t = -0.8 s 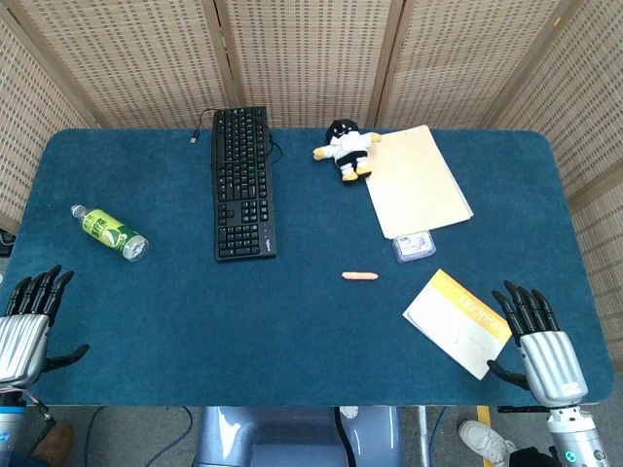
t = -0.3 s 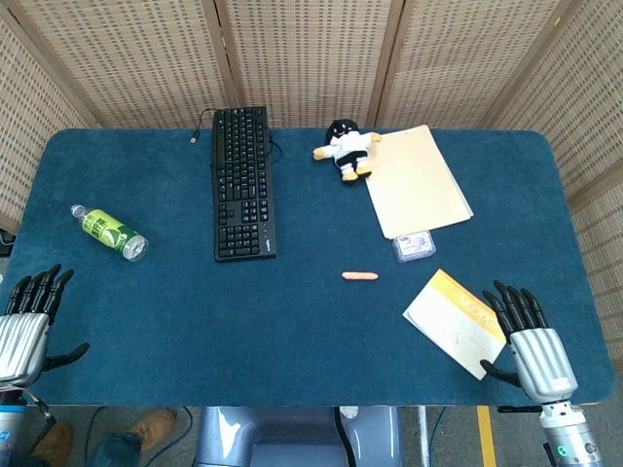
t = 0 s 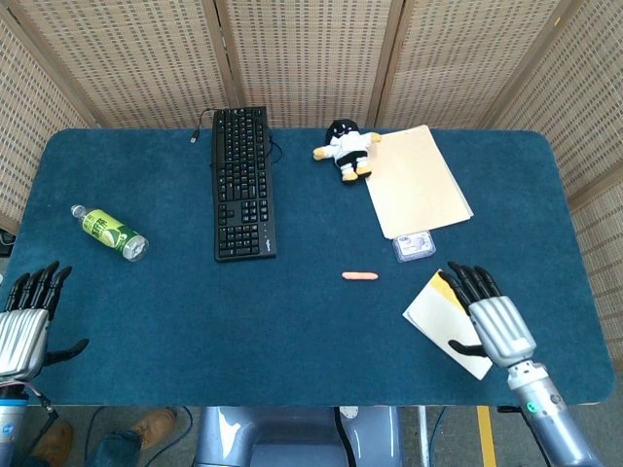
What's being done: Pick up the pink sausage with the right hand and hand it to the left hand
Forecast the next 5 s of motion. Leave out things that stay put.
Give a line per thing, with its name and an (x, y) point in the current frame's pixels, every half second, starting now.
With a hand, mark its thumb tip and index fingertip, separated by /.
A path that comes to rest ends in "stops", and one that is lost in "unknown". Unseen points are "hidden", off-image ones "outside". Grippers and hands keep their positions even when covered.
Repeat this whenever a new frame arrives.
pink sausage: (359, 275) (359, 275) (359, 275) (359, 275) (359, 275) (359, 277) (356, 278) (333, 272) (277, 263) (242, 268) (239, 273)
left robot hand: (88, 341)/(70, 268) (87, 337)/(69, 265) (86, 334)/(68, 262) (85, 333)/(67, 262) (85, 333)/(67, 262) (84, 333)/(66, 262) (84, 333)/(66, 262) (86, 332)/(69, 261) (98, 315)/(86, 244) (138, 287)/(149, 229) (192, 277)/(203, 247)
right robot hand: (450, 342)/(440, 273) (393, 304)/(384, 263) (364, 290)/(354, 264) (369, 285)/(363, 266) (370, 283)/(367, 269) (369, 283)/(366, 272) (364, 283)/(362, 273) (343, 277)/(341, 267) (289, 268)/(287, 259) (253, 271)/(252, 262) (250, 276)/(249, 266)

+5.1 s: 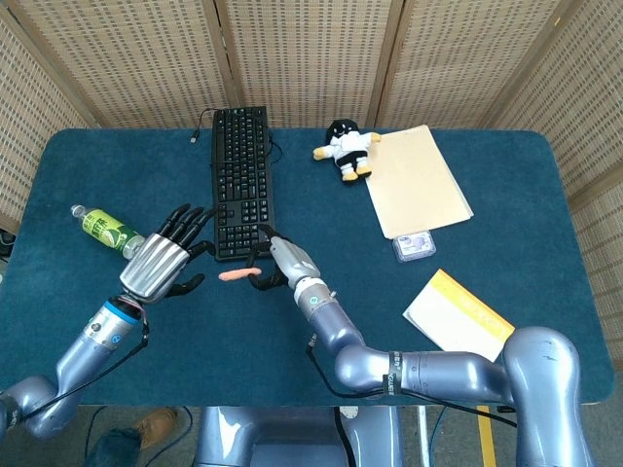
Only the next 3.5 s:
pink sausage: (239, 273) (241, 274) (244, 274) (245, 275) (247, 275) (248, 270) (247, 265) (190, 240)
left robot hand: (203, 276)/(213, 252) (218, 281)/(228, 258) (230, 282)/(239, 262) (239, 283)/(246, 267) (241, 281)/(246, 271) (238, 275)/(241, 266) (227, 265)/(230, 258) (177, 239)/(179, 233)
right robot hand: (251, 276)/(249, 267) (252, 276)/(250, 267) (254, 276)/(252, 267) (255, 276)/(253, 267) (257, 276)/(255, 267) (259, 276)/(258, 267) (268, 272)/(267, 263) (291, 260)/(288, 251)

